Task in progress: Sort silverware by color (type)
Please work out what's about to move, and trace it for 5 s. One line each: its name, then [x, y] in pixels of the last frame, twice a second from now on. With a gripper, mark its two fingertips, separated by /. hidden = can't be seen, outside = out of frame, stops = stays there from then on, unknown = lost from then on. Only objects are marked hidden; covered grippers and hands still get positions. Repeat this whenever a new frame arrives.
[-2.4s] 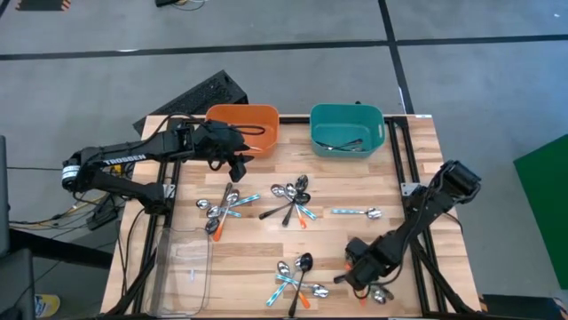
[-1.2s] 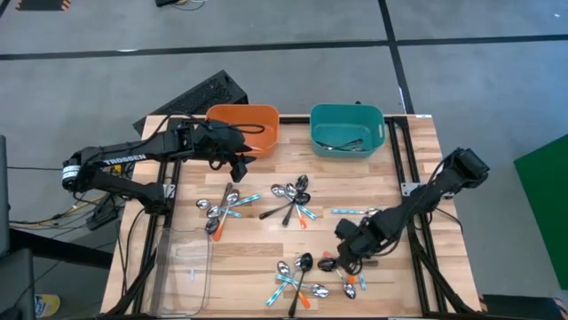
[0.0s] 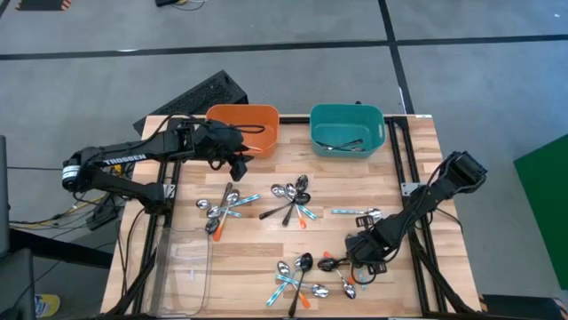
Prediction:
black spoon: hidden hidden [387, 253] [345, 207] [327, 164] [331, 143] [337, 142] [343, 140] stops
robot's left gripper: [249, 149]/[253, 157] [249, 149]/[253, 156] [256, 142]/[260, 149] [264, 142]/[267, 149] [261, 140]/[265, 147] [242, 111]/[250, 117] [228, 81]/[236, 87] [248, 100]/[253, 106] [260, 146]/[265, 151] [256, 161]/[262, 166] [257, 171]/[261, 178]
robot's right gripper: [366, 253]/[364, 245] [371, 253]/[371, 251] [403, 262]/[403, 261] [337, 213]/[337, 212] [319, 167]/[319, 167] [336, 136]/[337, 135] [350, 136]/[352, 132] [337, 132]/[346, 128] [346, 186]/[349, 179] [358, 213]/[360, 205] [356, 220]/[358, 210]

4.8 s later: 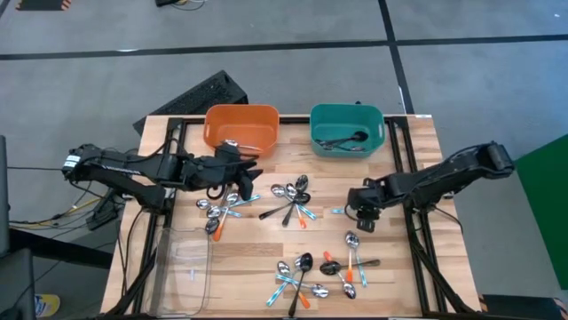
blue-handled spoon: [357, 212] [348, 211] [326, 199] [308, 186] [301, 183] [298, 179] [242, 182] [197, 224] [184, 256] [190, 265] [190, 264]
robot's left gripper: [257, 165]/[262, 171] [254, 169]/[260, 176] [262, 163]/[267, 170] [293, 173]/[295, 182] [294, 161]/[297, 170] [298, 159]/[298, 160] [249, 168]/[249, 168] [193, 209]/[194, 209] [193, 244]/[194, 244] [191, 249]/[198, 252] [208, 241]/[213, 243]
robot's right gripper: [357, 217]/[358, 207] [354, 217]/[356, 215] [316, 198]/[316, 198] [305, 190]/[305, 189] [300, 186]/[300, 186] [300, 177]/[300, 174] [307, 173]/[310, 169] [312, 183]/[316, 180] [310, 187]/[315, 183] [311, 193]/[316, 190] [304, 182]/[310, 180]

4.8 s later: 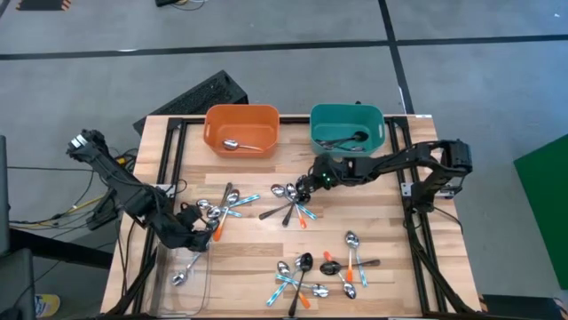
black spoon: [296, 199] [296, 199] [296, 199] [296, 199] [296, 199] [296, 199] [297, 202] [302, 200] [318, 178] [335, 156] [344, 143]
black spoon: [286, 205] [286, 205] [286, 205] [286, 205] [286, 205] [286, 205] [288, 209] [289, 214] [284, 224] [280, 233] [278, 239]
orange-handled spoon: [296, 204] [296, 204] [296, 204] [296, 204] [296, 204] [296, 204] [299, 209] [304, 216] [313, 222] [321, 229] [326, 233]
robot's left gripper: [201, 247]/[207, 250] [216, 233]/[221, 235] [232, 208]/[236, 212] [243, 192]/[246, 197] [244, 187]/[248, 191] [244, 181]/[248, 185] [244, 181]/[248, 185] [244, 179]/[248, 183] [243, 171]/[248, 175] stops
robot's right gripper: [307, 181]/[313, 179] [303, 188]/[309, 185] [331, 209]/[336, 207] [303, 185]/[309, 184] [303, 179]/[309, 178] [303, 178]/[308, 177] [301, 187]/[305, 186] [301, 179]/[301, 179] [324, 133]/[324, 133] [348, 107]/[348, 107] [354, 113]/[354, 113]

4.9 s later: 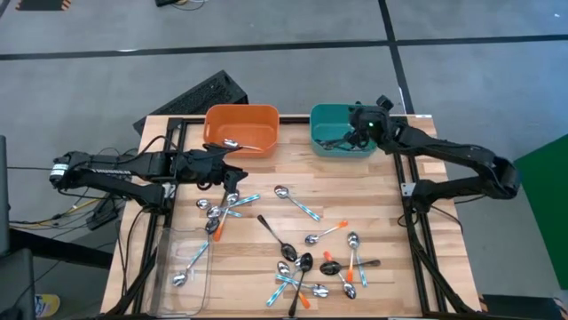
robot's left gripper: [243, 170]/[248, 173] [243, 170]/[247, 173] [252, 170]/[256, 175] [271, 185]/[272, 193] [269, 186]/[269, 195] [240, 165]/[244, 171] [231, 156]/[236, 162] [233, 160]/[239, 166] [235, 159]/[240, 165] stops
robot's right gripper: [356, 111]/[356, 111] [346, 120]/[351, 116] [325, 139]/[332, 136] [318, 190]/[323, 185] [309, 210]/[314, 204] [292, 202]/[297, 195] [295, 209]/[300, 203] [299, 206]/[299, 205] [283, 175]/[283, 175] [289, 181]/[293, 176] [292, 195]/[297, 189]

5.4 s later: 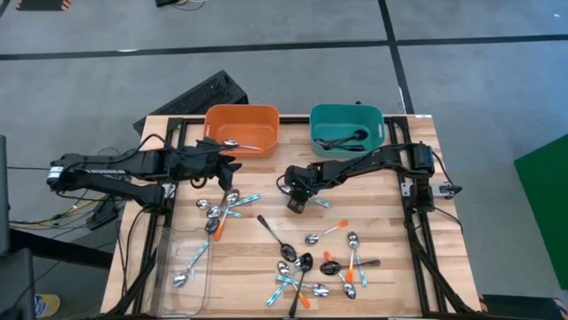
blue-handled spoon: [305, 196] [298, 192] [288, 183] [279, 176] [277, 180] [274, 184] [271, 187] [239, 217] [184, 275] [200, 276] [200, 274]
robot's left gripper: [236, 159]/[242, 164] [237, 160]/[242, 165] [241, 162]/[246, 168] [251, 148]/[254, 160] [256, 156]/[258, 168] [265, 156]/[268, 166] [267, 163]/[267, 163] [232, 206]/[232, 206] [196, 247]/[196, 248] [195, 244]/[199, 250] [222, 192]/[228, 195]
robot's right gripper: [292, 199]/[296, 193] [296, 195]/[296, 195] [277, 174]/[277, 174] [275, 175]/[275, 175] [275, 176]/[275, 176] [275, 175]/[275, 175] [274, 176]/[274, 176] [274, 175]/[273, 172] [276, 181]/[276, 178] [277, 178]/[278, 175] [282, 183]/[282, 180]

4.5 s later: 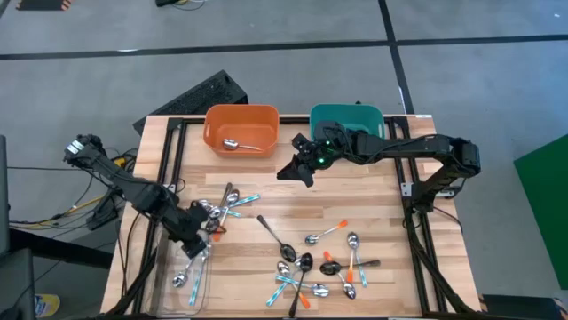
black spoon: [219, 210] [219, 210] [219, 210] [219, 210] [219, 210] [218, 210] [218, 210] [220, 210] [228, 198] [254, 167] [278, 136]
orange-handled spoon: [226, 214] [226, 214] [226, 214] [226, 214] [227, 213] [227, 212] [228, 212] [231, 215] [246, 220] [264, 224] [264, 225]
blue-handled spoon: [233, 205] [233, 205] [233, 205] [231, 206] [230, 206] [230, 206] [230, 206] [232, 206] [244, 206] [257, 210] [260, 213]
robot's left gripper: [195, 244]/[199, 250] [222, 192]/[228, 195] [223, 195]/[228, 198] [225, 201]/[230, 204] [230, 199]/[235, 202] [230, 197]/[235, 200] [218, 200]/[224, 203] [217, 201]/[221, 203] [242, 192]/[242, 192] [258, 164]/[258, 164] [282, 118]/[283, 119]
robot's right gripper: [277, 178]/[278, 175] [282, 183]/[282, 180] [298, 185]/[299, 181] [312, 179]/[313, 174] [312, 179]/[313, 174] [311, 180]/[312, 175] [311, 181]/[312, 176] [312, 181]/[314, 176] [311, 180]/[312, 175] [308, 179]/[309, 174] [291, 136]/[294, 130]

